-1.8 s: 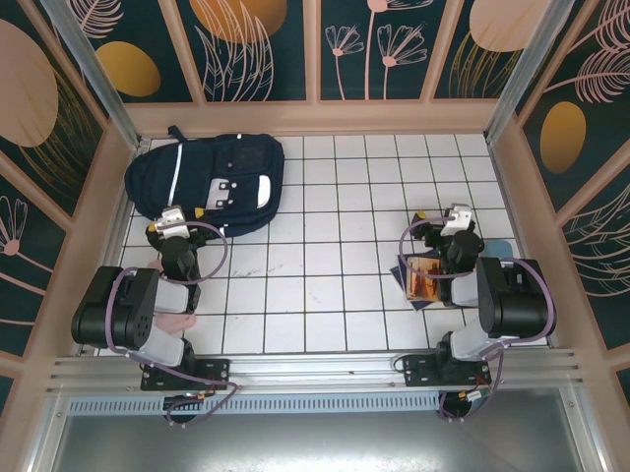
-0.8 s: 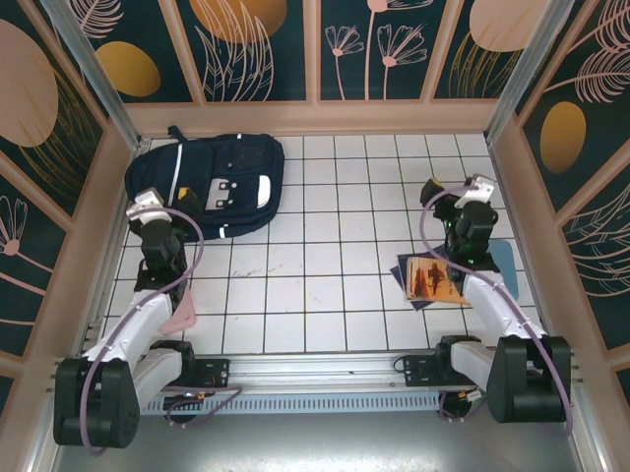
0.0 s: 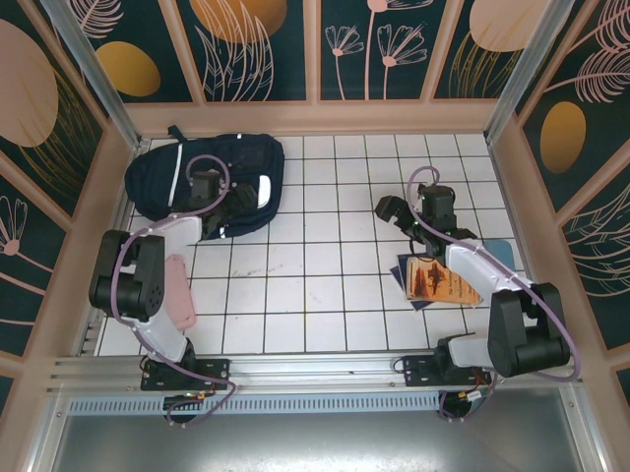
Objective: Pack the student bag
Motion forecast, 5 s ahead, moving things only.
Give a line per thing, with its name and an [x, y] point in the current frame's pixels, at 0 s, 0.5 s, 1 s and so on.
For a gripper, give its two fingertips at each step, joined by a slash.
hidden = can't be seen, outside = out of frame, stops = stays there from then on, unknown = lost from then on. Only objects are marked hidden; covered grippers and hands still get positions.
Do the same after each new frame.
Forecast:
navy backpack: [207, 185] [261, 201] [270, 205] [280, 203] [292, 201] [299, 201] [299, 200] [299, 200] [297, 196] stops
robot's left gripper: [223, 210]/[248, 195] [318, 211]/[341, 199] [260, 184]/[286, 172] [231, 217]/[261, 206] [254, 217]/[285, 218] [295, 220]/[318, 234] [306, 225]/[321, 239] [312, 231]/[317, 236] [306, 214]/[307, 215] [299, 202]/[300, 202] [296, 197]/[297, 198]
robot's right gripper: [381, 206]/[406, 221] [381, 210]/[404, 226] [322, 222]/[335, 227] [285, 227]/[298, 232] [325, 204]/[341, 210] [367, 194]/[386, 207] [378, 207]/[396, 223] [381, 206]/[397, 221] [372, 211]/[388, 220] [341, 220]/[351, 217] [336, 213]/[343, 210]

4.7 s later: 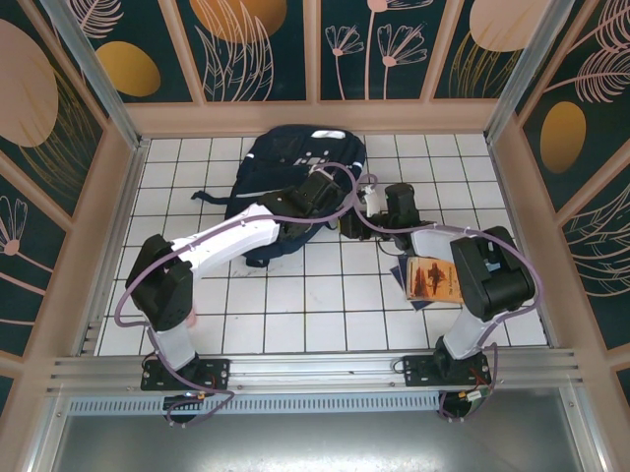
navy backpack: [295, 191] [295, 192] [294, 192] [294, 192] [297, 193] [308, 196] [315, 197] [316, 197] [316, 197] [317, 193] [317, 191]
robot's left gripper: [296, 198]/[298, 198] [296, 197]/[297, 198] [294, 196]/[295, 197] [294, 196]/[295, 197] [296, 196]/[297, 197] [313, 192]/[323, 198] [294, 189]/[314, 204] [311, 209]/[320, 220] [316, 212]/[324, 223] [321, 210]/[321, 211] [326, 192]/[326, 192]
robot's right gripper: [338, 223]/[345, 221] [335, 211]/[343, 208] [334, 215]/[338, 212] [336, 216]/[338, 215] [333, 226]/[333, 226] [340, 239]/[340, 239] [358, 226]/[359, 226] [358, 227]/[359, 226] [359, 228]/[359, 228] [357, 229]/[358, 229] [327, 241]/[327, 241]

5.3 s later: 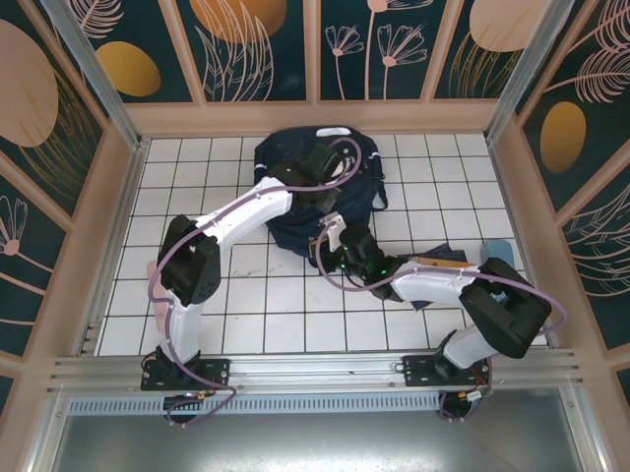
robot's left gripper: [325, 193]/[326, 193] [328, 185]/[328, 185] [326, 191]/[326, 191] [326, 196]/[327, 196] [324, 196]/[328, 199] [293, 215]/[312, 220] [309, 245]/[322, 248] [319, 246]/[324, 248] [321, 248]/[323, 249] [311, 244]/[311, 244] [283, 237]/[284, 237]
robot's right gripper: [311, 245]/[312, 245] [347, 223]/[362, 223] [362, 187]/[371, 198] [355, 186]/[363, 198] [351, 190]/[353, 193] [350, 186]/[351, 188] [350, 184]/[351, 186] [350, 184]/[351, 186] [350, 185]/[351, 187] [361, 189]/[362, 190] [370, 190]/[371, 191]

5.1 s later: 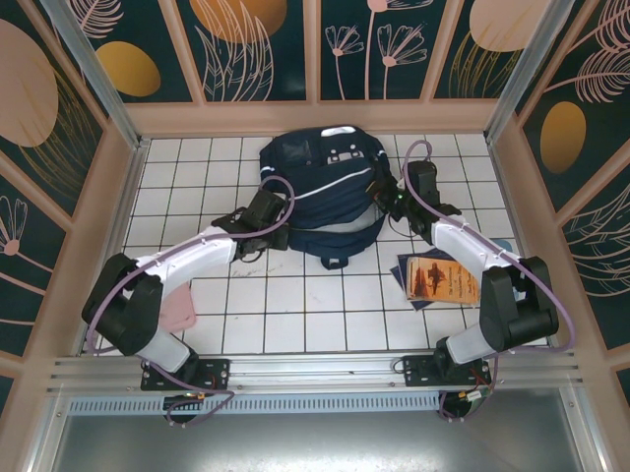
navy backpack: [327, 192] [331, 189] [315, 189] [306, 194] stops
orange paperback book: [443, 280] [443, 280] [443, 280] [443, 280] [441, 280] [410, 264] [391, 253] [392, 253] [390, 253] [385, 247] [380, 242]
robot's left gripper: [280, 232]/[280, 232] [271, 215]/[272, 215] [250, 217]/[251, 217] [215, 220]/[247, 215] [230, 215]/[264, 210] [250, 214]/[281, 210] [285, 217]/[313, 215] [329, 244]/[350, 242] [353, 257]/[365, 256] [351, 254]/[359, 254] [353, 251]/[362, 251]
robot's right gripper: [371, 189]/[372, 191] [372, 187]/[373, 188] [350, 187]/[353, 190] [379, 197]/[400, 210] [417, 258]/[439, 276] [376, 236]/[396, 253] [409, 221]/[431, 236] [398, 233]/[422, 246] [393, 235]/[418, 247] [389, 223]/[408, 233] [387, 228]/[398, 236]

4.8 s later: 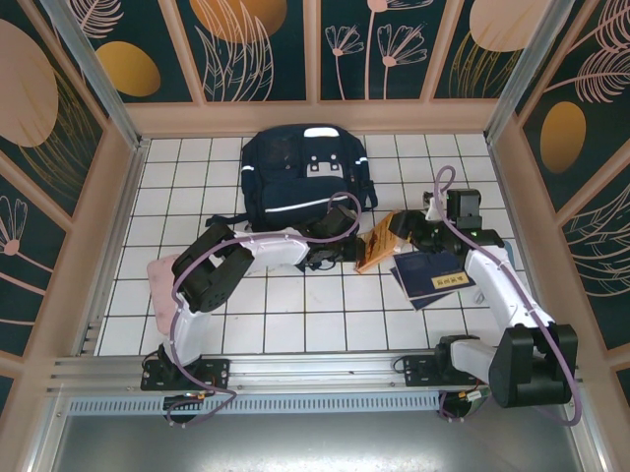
orange paperback book: [381, 241] [383, 242] [392, 231] [384, 213] [363, 195] [351, 194] [348, 191] [353, 191] [382, 198] [399, 204] [400, 207]
robot's left gripper: [353, 252]/[362, 252] [353, 251]/[362, 251] [347, 242]/[369, 243] [333, 219]/[354, 203] [337, 209]/[346, 190] [327, 194]/[328, 190] [324, 191]/[325, 187] [328, 189]/[329, 185] [316, 206]/[333, 193] [304, 216]/[330, 226] [312, 210]/[330, 224]
robot's right gripper: [388, 226]/[400, 233] [394, 231]/[403, 237] [405, 231]/[410, 234] [419, 196]/[421, 200] [386, 193]/[386, 197] [385, 196]/[390, 209] [381, 198]/[387, 221] [377, 191]/[377, 202] [398, 194]/[400, 198] [420, 205]/[423, 209] [419, 209]/[422, 213]

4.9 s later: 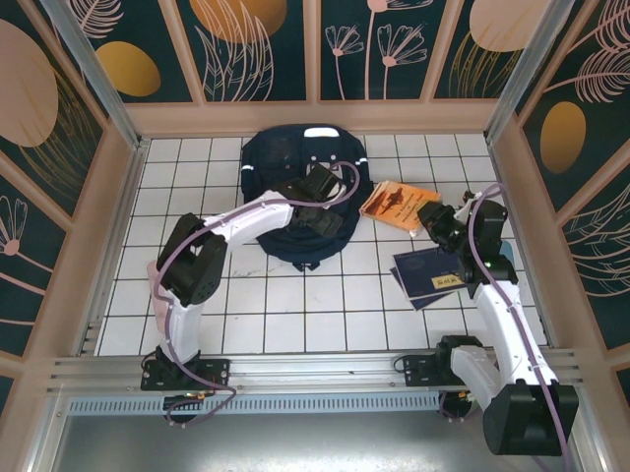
navy backpack: [306, 194] [304, 189] [305, 189] [308, 190] [311, 189] [313, 189] [315, 190] [309, 192] [298, 198] [285, 209] [285, 210]
orange paperback book: [400, 206] [399, 210] [379, 215] [348, 222] hidden hidden hidden hidden hidden hidden hidden
navy book with yellow label: [433, 272] [433, 272] [433, 272] [433, 272] [433, 272] [433, 272] [433, 272] [433, 272] [433, 272] [433, 267] [393, 257]
robot's left gripper: [311, 209]/[331, 224] [320, 209]/[321, 210] [316, 178]/[316, 178] [320, 172]/[320, 172] [325, 159]/[325, 159] [326, 161]/[327, 161] [327, 162]/[328, 162] [324, 164]/[325, 164] [296, 181]/[296, 181] [273, 203]/[297, 208] [293, 209]/[320, 213]
robot's right gripper: [420, 208]/[422, 212] [419, 211]/[421, 215] [410, 224]/[412, 228] [367, 219]/[370, 223] [347, 182]/[350, 185] [329, 168]/[331, 173] [337, 176]/[341, 196] [364, 196]/[374, 215] [412, 235]/[432, 254] [421, 238]/[442, 255] [374, 232]/[396, 241]

